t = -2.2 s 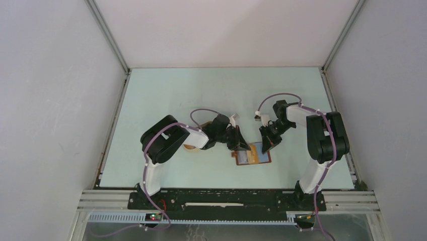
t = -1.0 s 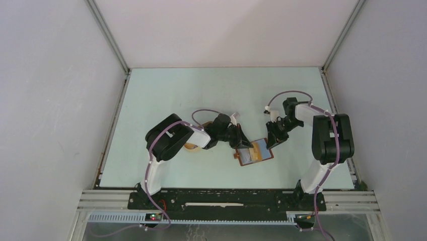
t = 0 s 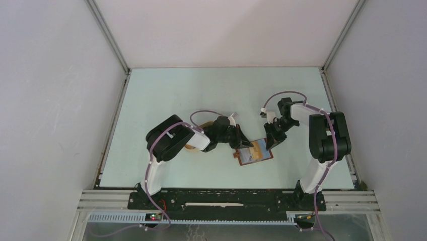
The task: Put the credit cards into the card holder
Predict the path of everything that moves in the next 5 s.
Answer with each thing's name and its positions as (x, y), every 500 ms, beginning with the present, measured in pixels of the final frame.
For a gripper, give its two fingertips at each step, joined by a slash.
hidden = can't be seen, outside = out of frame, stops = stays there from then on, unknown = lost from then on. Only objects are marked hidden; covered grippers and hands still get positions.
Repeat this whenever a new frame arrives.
robot's left gripper: (252, 145)/(252, 145) (253, 145)/(253, 145) (253, 145)/(253, 145) (254, 146)/(254, 145) (254, 145)/(255, 145) (254, 146)/(255, 145) (252, 144)/(254, 143) (240, 126)/(245, 126) (212, 129)/(227, 133) (212, 141)/(227, 143) (230, 149)/(243, 151)
robot's right gripper: (267, 149)/(267, 149) (266, 145)/(268, 144) (247, 153)/(247, 153) (246, 151)/(246, 151) (250, 151)/(250, 151) (256, 150)/(256, 150) (259, 146)/(259, 146) (263, 137)/(268, 130) (266, 145)/(272, 142) (264, 149)/(269, 147) (263, 149)/(268, 148)

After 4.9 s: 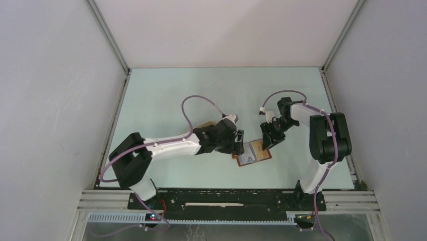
robot's left gripper: (229, 149)/(243, 151) (231, 155)/(240, 157) (230, 155)/(230, 155) (246, 140)/(246, 140) (267, 146)/(267, 146) (265, 144)/(273, 146) (244, 129)/(249, 130) (252, 149)/(255, 149) (253, 150)/(256, 151) stops
robot's right gripper: (263, 149)/(268, 148) (263, 149)/(268, 148) (263, 150)/(267, 148) (261, 149)/(265, 149) (271, 140)/(274, 141) (271, 136)/(273, 137) (268, 135)/(270, 135) (264, 137)/(266, 137) (260, 142)/(263, 142) (263, 143)/(265, 143) (263, 146)/(265, 145)

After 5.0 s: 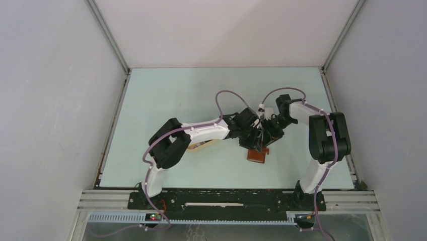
brown leather card holder: (257, 152) (257, 152) (258, 152) (259, 152) (258, 149) (247, 139) (242, 138) (242, 140) stops
robot's left gripper: (253, 149)/(260, 151) (243, 147)/(254, 147) (250, 154)/(258, 152) (256, 155)/(257, 155) (253, 150)/(255, 150) (245, 129)/(247, 131) (239, 137)/(239, 139) (238, 141)/(244, 154) (226, 128)/(241, 139) (233, 137)/(238, 139) (238, 139)/(240, 140)
robot's right gripper: (263, 146)/(265, 145) (263, 146)/(265, 146) (263, 146)/(265, 146) (264, 147)/(265, 147) (273, 136)/(275, 136) (278, 129)/(280, 129) (279, 129)/(280, 129) (279, 129)/(280, 129) (268, 130)/(271, 127) (250, 131)/(251, 130) (250, 139)/(251, 139)

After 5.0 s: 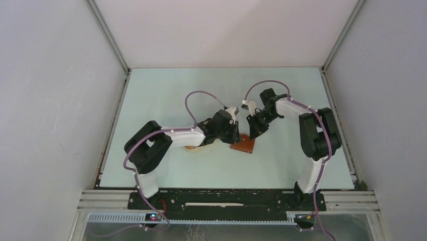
robot's right gripper: (250, 139)/(251, 139) (249, 131)/(251, 129) (245, 133)/(247, 130) (244, 134)/(246, 131) (244, 134)/(245, 134) (245, 133)/(245, 133) (245, 133)/(245, 133) (244, 137)/(244, 137) (244, 139)/(244, 139) stops

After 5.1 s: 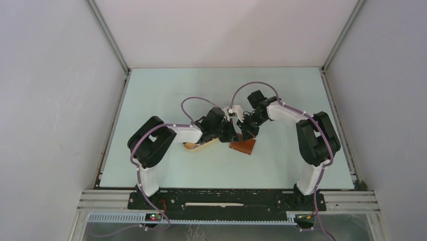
robot's left gripper: (240, 141)/(240, 141) (240, 142)/(240, 142) (239, 140)/(239, 140) (219, 123)/(231, 125) (231, 137)/(232, 137) (236, 138)/(236, 138) stops
robot's right gripper: (243, 141)/(243, 141) (243, 146)/(243, 146) (250, 135)/(250, 132) (246, 129)/(248, 119) (245, 140)/(248, 131) (244, 137)/(247, 132) (245, 134)/(245, 134) (245, 135)/(245, 135) (244, 139)/(244, 139) stops

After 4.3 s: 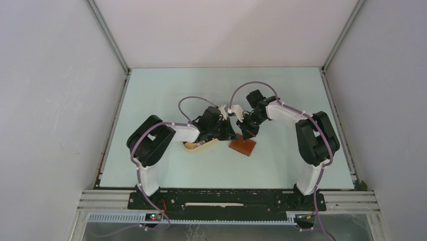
robot's right gripper: (244, 139)/(244, 139) (244, 141)/(244, 141) (244, 143)/(244, 142) (244, 143)/(244, 143) (244, 145)/(244, 145) (244, 144)/(244, 144) (243, 146)/(243, 146) (242, 146)/(242, 146) (242, 147)/(242, 147) (242, 147)/(242, 147) (240, 150)/(241, 147)

